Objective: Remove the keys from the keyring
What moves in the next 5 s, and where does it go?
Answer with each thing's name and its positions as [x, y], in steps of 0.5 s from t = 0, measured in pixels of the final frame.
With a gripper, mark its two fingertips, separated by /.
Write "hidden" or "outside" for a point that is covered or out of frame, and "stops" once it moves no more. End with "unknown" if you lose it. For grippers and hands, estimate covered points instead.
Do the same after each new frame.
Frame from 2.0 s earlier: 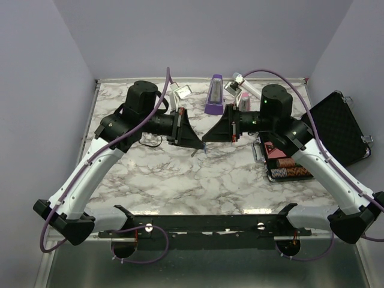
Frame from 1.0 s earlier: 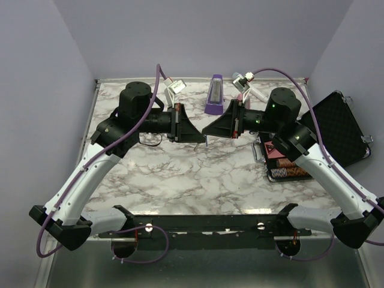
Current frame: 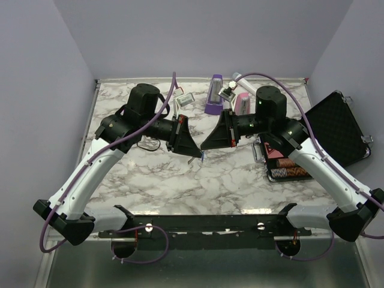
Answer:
blue-capped key: [203, 156] [203, 158] [202, 158] [201, 157] [203, 153] [204, 150] [203, 147] [202, 149] [200, 151] stops
metal keyring with silver key: [197, 155] [199, 155] [197, 155] [196, 153] [197, 149] [198, 146] [197, 144] [198, 142] [196, 143] stops
robot's left gripper: [202, 154]/[202, 154] [201, 154]/[202, 155] [201, 154]/[202, 155] [201, 152]/[201, 152] [202, 147]/[202, 147] [203, 144]/[203, 144] [202, 142]/[202, 142] [202, 141]/[202, 141] [201, 140]/[202, 141] [196, 134]/[199, 136] [191, 135]/[194, 137]
robot's right gripper: [202, 146]/[202, 146] [202, 149]/[202, 149] [203, 149]/[203, 149] [201, 145]/[203, 143] [201, 138]/[203, 136] [201, 136]/[202, 134] [201, 134]/[202, 133] [201, 137]/[202, 137] [202, 139]/[202, 139] stops

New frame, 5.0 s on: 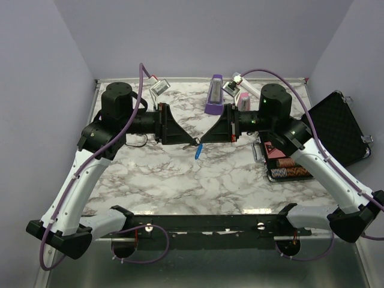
blue-capped key: [199, 151] [198, 149] [197, 150] [197, 152] [205, 152] [201, 152] [200, 140] [199, 124] [196, 116] stops
metal keyring with silver key: [194, 142] [194, 141] [193, 141] [193, 143] [194, 149] [194, 148] [192, 137] [190, 121] [188, 113] stops
robot's left gripper: [191, 137]/[194, 139] [193, 140]/[194, 142] [196, 141]/[196, 141] [196, 144]/[196, 144] [196, 149]/[196, 149] [196, 148]/[196, 148] [197, 136]/[197, 136] [193, 119]/[193, 119] [191, 110]/[191, 110] stops
robot's right gripper: [201, 140]/[201, 140] [200, 138]/[200, 138] [199, 138]/[199, 138] [198, 142]/[198, 142] [199, 147]/[199, 147] [200, 148]/[199, 146] [195, 128]/[196, 126] [194, 109]/[195, 108] stops

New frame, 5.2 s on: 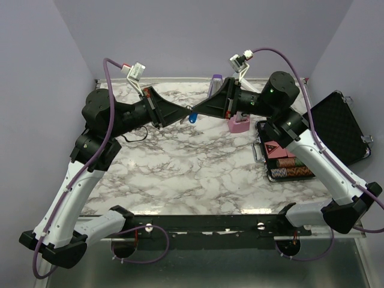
blue-capped key: [193, 116] [192, 117] [192, 122] [195, 131] [197, 139] [199, 144] [200, 146] [200, 147] [199, 148] [199, 146] [200, 137]
metal keyring with silver key: [188, 111] [187, 113] [187, 117] [189, 127] [190, 135] [191, 141] [192, 142] [192, 144] [191, 145] [192, 144] [192, 138]
robot's left gripper: [191, 109]/[191, 109] [190, 112]/[190, 112] [190, 116]/[190, 116] [191, 125]/[191, 125] [192, 135]/[192, 135] [194, 139]/[194, 139] [195, 141]/[195, 141] [195, 143]/[195, 143] [195, 144]/[195, 144] [195, 144]/[195, 144] [196, 138]/[196, 138]
robot's right gripper: [193, 108]/[193, 108] [192, 108]/[192, 108] [192, 113]/[192, 113] [194, 123]/[194, 123] [196, 132]/[196, 132] [198, 136]/[198, 136] [199, 138]/[199, 138] [199, 140]/[199, 140] [197, 142]/[197, 142] [197, 144]/[196, 141] [196, 131]/[198, 128]

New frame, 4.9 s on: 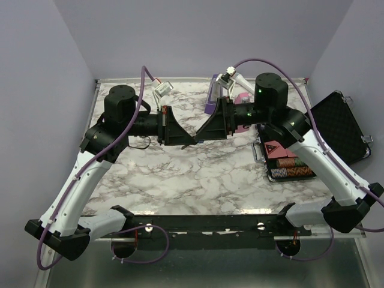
blue-capped key: [200, 140] [201, 126] [197, 113] [196, 110] [194, 111] [195, 113] [196, 120] [198, 131] [200, 141] [202, 146] [207, 155]
metal keyring with silver key: [192, 142] [193, 127] [190, 113] [190, 108] [190, 108] [191, 109] [192, 117] [192, 131] [193, 140] [194, 144] [195, 144]
robot's left gripper: [196, 141]/[196, 141] [197, 126]/[197, 126] [194, 112]/[194, 112] [193, 108]/[193, 108] [193, 108]/[193, 108] [193, 108]/[193, 108] [196, 112]/[196, 112] [195, 130]/[195, 130] [196, 140]/[196, 140] [197, 143]/[197, 143] [198, 144]/[198, 144]
robot's right gripper: [195, 138]/[196, 134] [195, 117]/[199, 116] [195, 106]/[197, 106] [195, 102]/[196, 102] [193, 102]/[193, 102] [193, 102]/[193, 102] [194, 106]/[194, 106] [193, 123]/[193, 123] [194, 133]/[194, 133] [197, 138]/[197, 138] [201, 147]/[201, 147]

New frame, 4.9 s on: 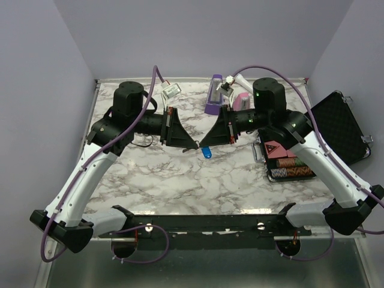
blue-capped key: [206, 151] [211, 161] [212, 156] [205, 156] [197, 153] [194, 151] stops
metal keyring with silver key: [195, 145] [189, 141] [176, 138] [167, 141] [164, 142] [163, 142] [161, 140] [156, 140] [149, 155] [148, 158] [148, 158]
robot's left gripper: [197, 145]/[197, 145] [192, 136]/[192, 136] [178, 136]/[178, 136] [170, 140]/[170, 140] [166, 141]/[166, 141] [166, 140]/[166, 140] [164, 137]/[164, 137] [157, 133]/[158, 132] [151, 132]/[161, 131] [143, 128]/[163, 128] [135, 124]/[156, 123]
robot's right gripper: [201, 144]/[201, 144] [207, 154]/[207, 154] [213, 148]/[213, 148] [203, 151]/[203, 151] [186, 137]/[197, 138] [190, 140]/[203, 141] [204, 139]/[218, 139] [210, 145]/[225, 145] [210, 146]/[226, 146] [208, 136]/[226, 135] [210, 132]/[227, 130]

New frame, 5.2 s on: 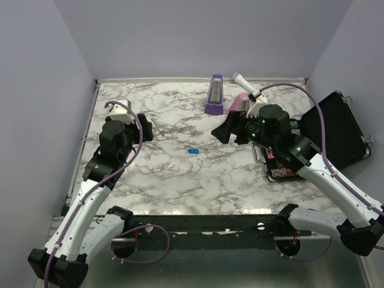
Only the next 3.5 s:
robot's left gripper: [131, 124]/[150, 123] [122, 131]/[141, 131] [116, 131]/[134, 129] [118, 131]/[137, 130] [115, 130]/[134, 127] [116, 130]/[135, 128] stops
robot's right gripper: [213, 130]/[231, 129] [222, 136]/[240, 135] [222, 137]/[240, 136] [226, 141]/[244, 143] [229, 144]/[247, 148] [234, 146]/[251, 150] [235, 150]/[250, 154] [233, 151]/[248, 155]

